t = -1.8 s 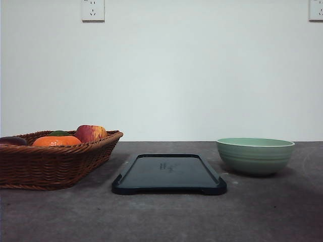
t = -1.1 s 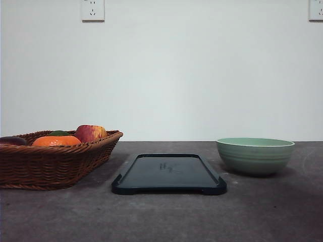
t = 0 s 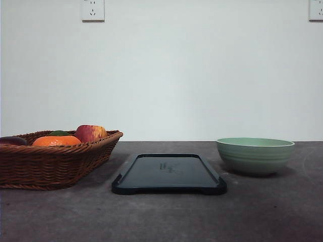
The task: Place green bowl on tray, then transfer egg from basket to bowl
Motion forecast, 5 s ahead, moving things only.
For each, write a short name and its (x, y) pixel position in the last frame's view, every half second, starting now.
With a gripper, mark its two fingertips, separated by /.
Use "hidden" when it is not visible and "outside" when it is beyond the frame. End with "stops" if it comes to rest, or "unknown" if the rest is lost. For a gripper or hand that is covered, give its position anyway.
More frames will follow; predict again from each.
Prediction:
green ribbed bowl: (255, 156) (255, 156) (255, 156) (255, 156) (255, 156) (257, 156) (259, 156) (222, 121) (182, 99) (166, 135) (165, 150)
robot's left gripper: outside (4, 19)/(4, 19) (27, 61)/(27, 61) (22, 61)/(38, 53) (22, 61)/(38, 53) (25, 58)/(40, 50) (25, 58)/(40, 50) (25, 58)/(40, 50) (25, 58)/(40, 50) (24, 59)/(40, 51) (22, 61)/(38, 53)
robot's right gripper: outside outside (306, 79)/(307, 79) (294, 68)/(316, 79) (283, 96)/(304, 105) (279, 134)/(296, 139) (286, 151)/(286, 151) (269, 111)/(269, 111) (201, 88)/(201, 88) (191, 127)/(191, 127) (188, 143)/(193, 144)

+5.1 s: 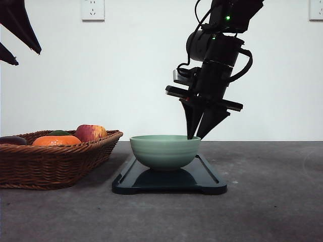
brown egg: hidden hidden hidden hidden hidden hidden hidden hidden hidden (54, 114) (96, 95)
robot's left gripper: (22, 61)/(38, 53) (22, 61)/(38, 53) (22, 61)/(38, 54) (22, 61)/(38, 53) (32, 63)/(48, 55) (59, 97)/(77, 92) (55, 137)/(75, 134) (57, 151)/(76, 149) (61, 157)/(69, 156) (55, 147)/(63, 146) (89, 94)/(97, 92)
robot's right gripper: (185, 142)/(195, 144) (185, 101)/(195, 103) (199, 76)/(208, 79) (256, 73)/(266, 77) (297, 70)/(308, 74) stops

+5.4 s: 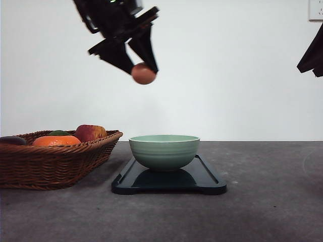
brown egg: (143, 74) (155, 111) (164, 142) (163, 150) hidden hidden hidden hidden hidden hidden hidden
robot's left gripper: (147, 76)/(153, 73) (170, 110)/(177, 109) (169, 147)/(176, 146) (167, 156)/(174, 155) (167, 160)/(180, 160) (165, 131)/(179, 129) (136, 91)/(150, 84) (68, 69)/(82, 61) outside/(11, 85) outside outside
robot's right gripper: (297, 70)/(308, 74) (297, 70)/(308, 74) (297, 70)/(308, 74) (297, 70)/(308, 74) (297, 70)/(308, 74) (297, 70)/(308, 74) (297, 70)/(308, 74) (297, 70)/(308, 74) (296, 68)/(306, 72) (297, 74)/(297, 74) (294, 69)/(295, 70)

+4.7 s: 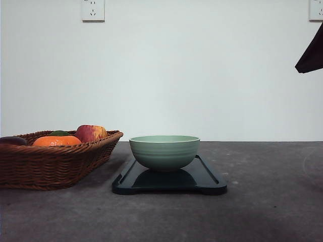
robot's right gripper: (294, 70)/(295, 70) (294, 69)/(295, 70) (294, 69)/(295, 70) (294, 69)/(295, 70) (294, 69)/(295, 70) (319, 66)/(320, 66) outside outside stops

